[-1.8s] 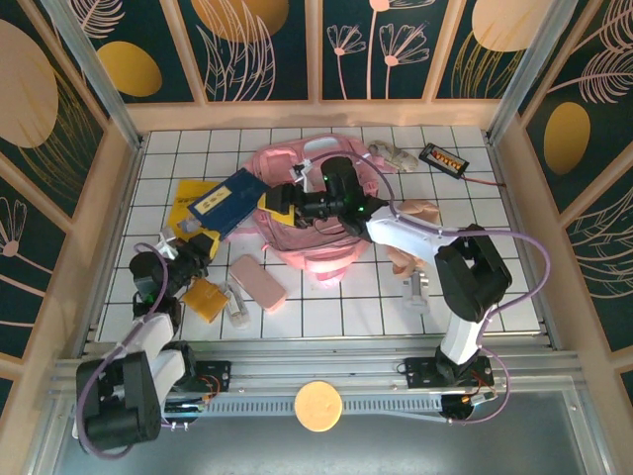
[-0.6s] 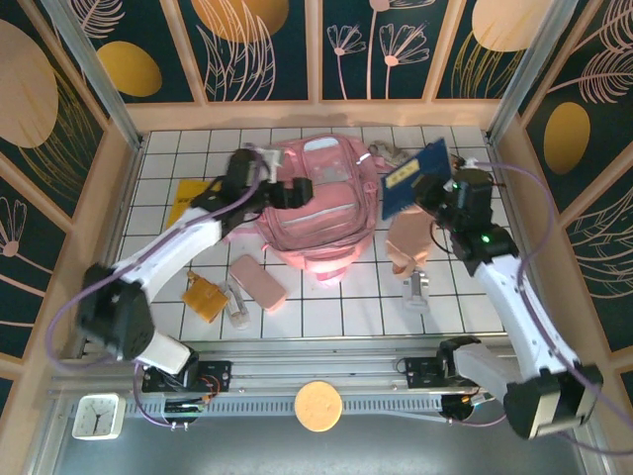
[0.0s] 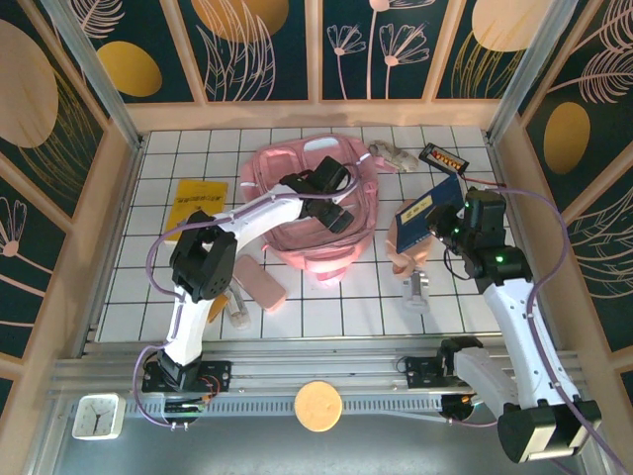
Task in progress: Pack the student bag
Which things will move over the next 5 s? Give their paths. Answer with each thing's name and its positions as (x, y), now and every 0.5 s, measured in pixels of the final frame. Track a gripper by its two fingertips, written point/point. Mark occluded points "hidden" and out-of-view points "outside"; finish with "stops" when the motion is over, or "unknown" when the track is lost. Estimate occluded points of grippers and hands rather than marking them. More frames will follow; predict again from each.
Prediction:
blue book: (429, 213) (425, 217) (422, 217) (412, 216) (388, 217) (367, 210) (354, 202) (353, 194) hidden hidden hidden
pink backpack: (313, 204) (313, 206) (312, 205) (313, 201) (321, 204) (326, 207) (330, 206) (335, 198) stops
peach fabric pouch: (410, 237) (410, 237) (410, 237) (410, 237) (411, 237) (413, 237) (419, 233) (431, 220) (435, 216) stops
robot's left gripper: (319, 199)/(341, 220) (316, 211)/(337, 234) (318, 220)/(331, 235) (334, 209)/(335, 209) (334, 176)/(335, 176) (328, 154)/(329, 154) (344, 167)/(345, 168) (350, 156)/(351, 156) (332, 149)/(366, 153) (212, 153)/(251, 157) (151, 228)/(183, 212)
robot's right gripper: (433, 215)/(435, 217) (427, 218)/(430, 220) (426, 217)/(429, 219) (415, 215)/(417, 217) (391, 221)/(393, 223) (392, 233)/(394, 235) (347, 196)/(349, 198) (366, 193)/(382, 209) (395, 188)/(413, 205) (297, 185)/(316, 196) (243, 199)/(259, 206)

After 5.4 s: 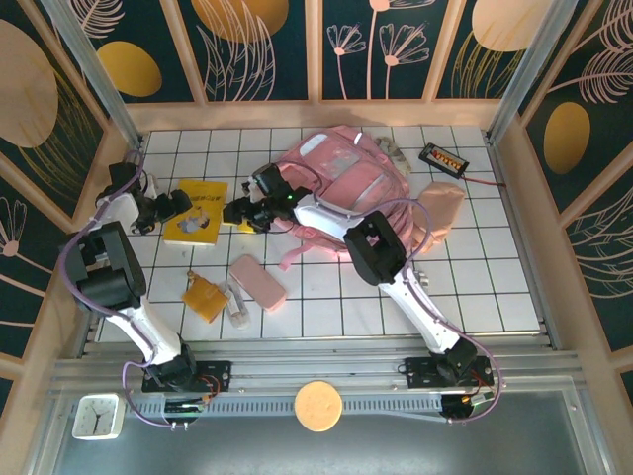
yellow book: (196, 212) (201, 211) (207, 210) (212, 209) (213, 209) (214, 210) (221, 207) (230, 204) (237, 201) (236, 198) (261, 193)
robot's left gripper: (158, 222)/(185, 207) (169, 223)/(185, 214) (179, 220)/(180, 220) (193, 195)/(193, 195) (183, 196)/(191, 186) (182, 231)/(202, 217) (200, 220)/(203, 219) (206, 214)/(207, 214) (214, 206)/(214, 206) (210, 192)/(211, 192) (224, 208)/(224, 207)
robot's right gripper: (224, 223)/(238, 228) (217, 221)/(230, 228) (217, 221)/(230, 228) (236, 218)/(252, 228) (239, 217)/(254, 227) (237, 218)/(253, 228) (235, 219)/(250, 228) (238, 217)/(254, 227) (246, 216)/(265, 225) (248, 214)/(267, 224) (256, 213)/(261, 218)

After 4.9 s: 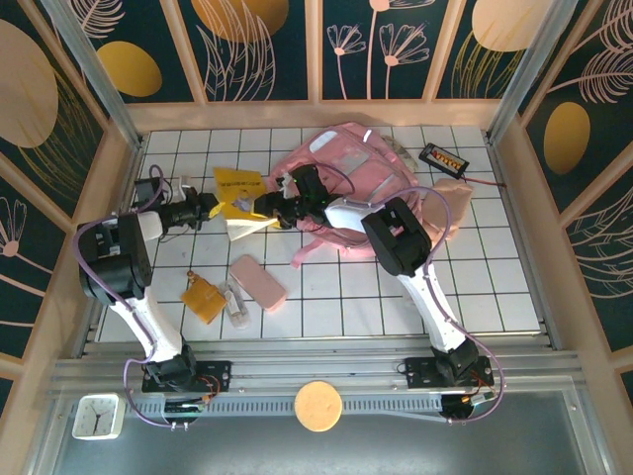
yellow book: (243, 201) (329, 162) (415, 123) (441, 157) (456, 180) (439, 187) (404, 193) (356, 201) hidden hidden hidden
pink backpack: (347, 190) (347, 190) (347, 190) (347, 190) (347, 190) (347, 185) (345, 183) (343, 192) (343, 209) (343, 209) (333, 192)
robot's left gripper: (223, 203)/(223, 202) (194, 205)/(209, 186) (263, 158)/(293, 159) (368, 198)/(394, 217) (377, 206)/(387, 213) (371, 188)/(371, 188) (356, 158)/(357, 159) (356, 164)/(357, 164) (332, 153)/(367, 164) (303, 174)/(337, 183) (295, 170)/(328, 175)
robot's right gripper: (252, 212)/(264, 220) (263, 212)/(265, 214) (405, 151)/(408, 153) (449, 200)/(453, 203) (447, 200)/(450, 203) (435, 208)/(438, 211) (405, 209)/(407, 213) (346, 197)/(359, 217) (406, 213)/(429, 237) (372, 245)/(394, 269) (375, 236)/(375, 236)

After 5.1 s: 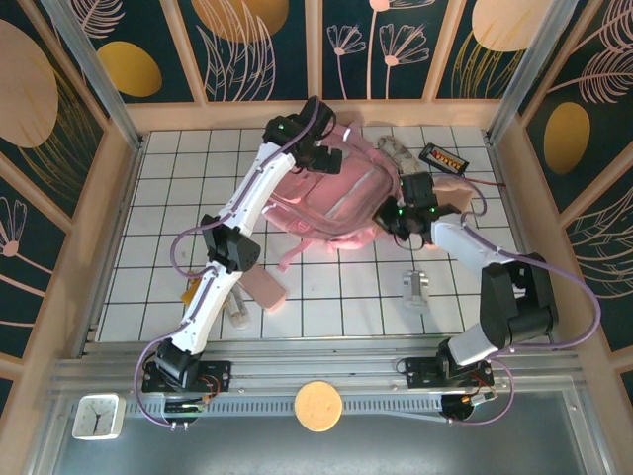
pink backpack: (330, 188) (320, 168) (319, 161) (333, 151) (333, 148) (333, 144) (335, 146) stops
robot's left gripper: (297, 163)/(330, 166) (349, 32)/(378, 36) (339, 100)/(372, 100) (213, 81)/(252, 72) (229, 101)/(262, 86) outside (398, 67)/(416, 75) (344, 98)/(376, 104) (205, 41)/(241, 36) (106, 0)/outside outside
robot's right gripper: (375, 219)/(375, 220) (371, 168)/(371, 168) (371, 140)/(371, 140) (367, 110)/(367, 111) (351, 95)/(352, 95) (350, 92)/(350, 93) (359, 92)/(359, 92) (358, 97)/(358, 97) (368, 105)/(368, 105) (366, 106)/(367, 106) (361, 102)/(361, 102)

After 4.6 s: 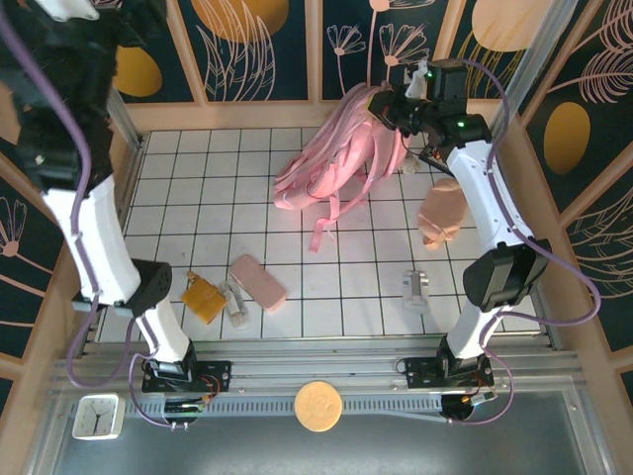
pink backpack: (341, 148) (336, 148) (317, 147) (305, 151) (292, 157) (280, 165) (283, 177) (286, 182) stops
robot's left gripper: outside outside (165, 210)/(198, 195) (215, 217)/(206, 192) (252, 218)/(241, 191) (263, 210)/(256, 192) (253, 193)/(253, 192) (256, 190)/(256, 189) (262, 194)/(263, 194) (265, 196)/(265, 195) (260, 201)/(260, 200)
robot's right gripper: (367, 106)/(367, 106) (358, 102)/(358, 102) (324, 102)/(324, 102) (313, 112)/(313, 113) (304, 123)/(304, 123) (301, 137)/(302, 138) (331, 147)/(342, 158) (301, 201)/(321, 209) (288, 215)/(306, 222) (296, 216)/(302, 219) (306, 227)/(306, 227)

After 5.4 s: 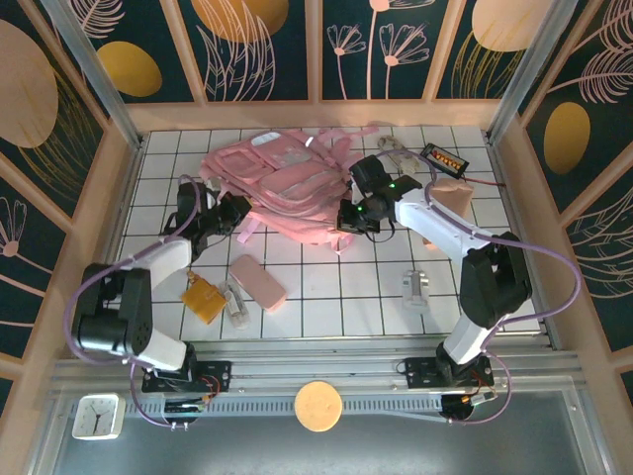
pink backpack: (285, 185) (292, 188) (285, 187) (283, 187) (286, 190) (272, 183) (267, 183) stops
robot's left gripper: (249, 204)/(249, 203) (245, 210)/(255, 192) (260, 236)/(261, 223) (259, 229)/(259, 229) (238, 226)/(239, 221) (258, 247)/(259, 219) (259, 234)/(258, 217) (231, 223)/(231, 223) (228, 219)/(228, 218) (230, 228)/(230, 227) (231, 228)/(231, 228)
robot's right gripper: (342, 229)/(342, 229) (301, 228)/(302, 228) (274, 228)/(274, 228) (297, 232)/(298, 232) (326, 230)/(326, 230) (277, 200)/(277, 200) (272, 217)/(272, 217) (303, 228)/(303, 228) (300, 221)/(313, 220) (254, 228)/(270, 227) (266, 230)/(283, 227)

